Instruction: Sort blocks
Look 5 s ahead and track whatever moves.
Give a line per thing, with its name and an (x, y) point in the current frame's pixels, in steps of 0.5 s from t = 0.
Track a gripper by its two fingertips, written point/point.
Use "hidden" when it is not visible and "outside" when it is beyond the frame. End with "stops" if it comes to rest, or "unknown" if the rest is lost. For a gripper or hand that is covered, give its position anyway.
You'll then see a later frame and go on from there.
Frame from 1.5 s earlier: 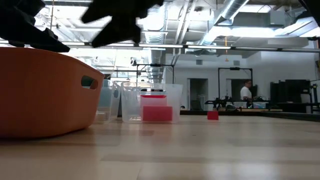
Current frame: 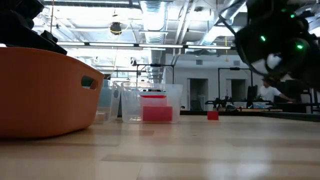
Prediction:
blue block: hidden hidden hidden (304, 118) (302, 118) (301, 118) (301, 118) (297, 118) (248, 97) hidden hidden
robot's right gripper: outside outside outside outside (229, 84)/(229, 84) (288, 93)/(280, 93) outside/(303, 111) (317, 125)/(309, 124) (264, 108)/(264, 108) (127, 33)/(127, 33) (42, 35)/(42, 36)

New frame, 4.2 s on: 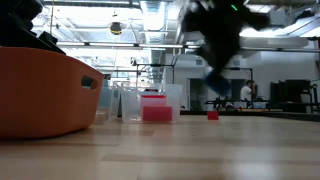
robot's left gripper: (65, 55)/(52, 51) (66, 53)/(53, 48) (65, 53)/(52, 48) (65, 53)/(52, 47) (63, 52)/(50, 47) (61, 48)/(46, 42) (64, 49)/(51, 44) (61, 49)/(47, 43) stops
robot's right gripper: (219, 89)/(219, 89) (83, 23)/(83, 23) (41, 41)/(46, 47) (154, 54)/(157, 56) (182, 71)/(185, 69) (200, 94)/(206, 94) (202, 111)/(212, 109) (201, 118)/(213, 116) (211, 118)/(212, 117) (214, 106)/(217, 105) (201, 102)/(218, 100)

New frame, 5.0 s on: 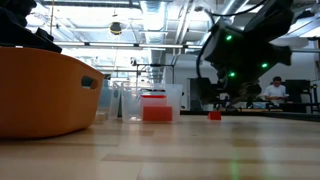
robot's left gripper: (61, 50)/(47, 44) (61, 50)/(47, 44) (61, 51)/(46, 46) (61, 51)/(47, 46) (60, 54)/(46, 49) (60, 55)/(46, 50) (76, 25)/(65, 24) (91, 14)/(86, 24) (100, 2)/(97, 11) (121, 2)/(118, 10) (132, 5)/(132, 5)
robot's right gripper: (201, 102)/(218, 100) (193, 109)/(210, 108) (196, 124)/(211, 122) (203, 124)/(203, 124) (200, 84)/(200, 84) (186, 73)/(191, 77) outside/(144, 6) outside outside outside outside

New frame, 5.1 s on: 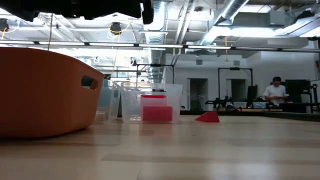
robot's left gripper: (132, 4)/(132, 4) outside outside (124, 6)/(122, 10) (131, 19)/(130, 26) (131, 15)/(131, 15) (131, 12)/(131, 11) (131, 17)/(129, 18) (124, 24)/(122, 26) (92, 47)/(81, 47) (82, 54)/(70, 54)
robot's right gripper: outside outside outside outside/(112, 5) outside outside outside/(110, 11) (109, 15)/(116, 25) (126, 5)/(132, 14) (198, 82)/(203, 81) (201, 109)/(209, 105)

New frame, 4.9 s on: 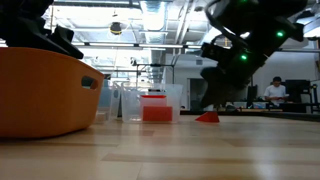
robot's left gripper: (83, 54)/(71, 54) (82, 55)/(69, 56) (81, 58)/(69, 59) (82, 57)/(70, 59) (82, 57)/(70, 59) (81, 59)/(69, 61) (81, 58)/(69, 60) (81, 58)/(69, 60) (84, 53)/(72, 55) (132, 41)/(125, 40) (190, 77)/(186, 78)
robot's right gripper: (198, 105)/(205, 102) (194, 117)/(206, 112) (195, 126)/(202, 121) (199, 120)/(200, 120) (195, 95)/(195, 94) (210, 118)/(219, 115) (205, 119)/(211, 117) (204, 120)/(204, 120) (199, 93)/(199, 93) (239, 105)/(241, 105) (237, 67)/(239, 68)

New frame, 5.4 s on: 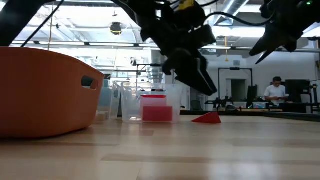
red wedge block: (209, 118) (207, 118) (202, 118) (197, 118) (197, 117) (193, 117) (192, 117) (191, 116) (191, 111) (207, 112) (218, 114)
clear plastic bin: (151, 102) (151, 102) (146, 102) stops
red rectangular block: (157, 114) (157, 114) (151, 113) stops
robot's left gripper: (213, 89)/(208, 92) (220, 107)/(215, 112) (214, 116)/(209, 120) (215, 112)/(213, 113) (213, 92)/(203, 101) (203, 100)/(190, 108) (198, 102)/(186, 109) (195, 121)/(182, 126) (193, 118)/(184, 121) (206, 85)/(205, 86) (182, 78)/(182, 78)
robot's right gripper: (247, 54)/(249, 56) (254, 48)/(254, 50) (253, 48)/(254, 50) (253, 47)/(254, 49) (253, 47)/(253, 49) (250, 42)/(250, 45) (249, 41)/(249, 43) (250, 36)/(250, 39) (250, 36)/(250, 39) (250, 34)/(250, 37) (248, 56)/(250, 57)

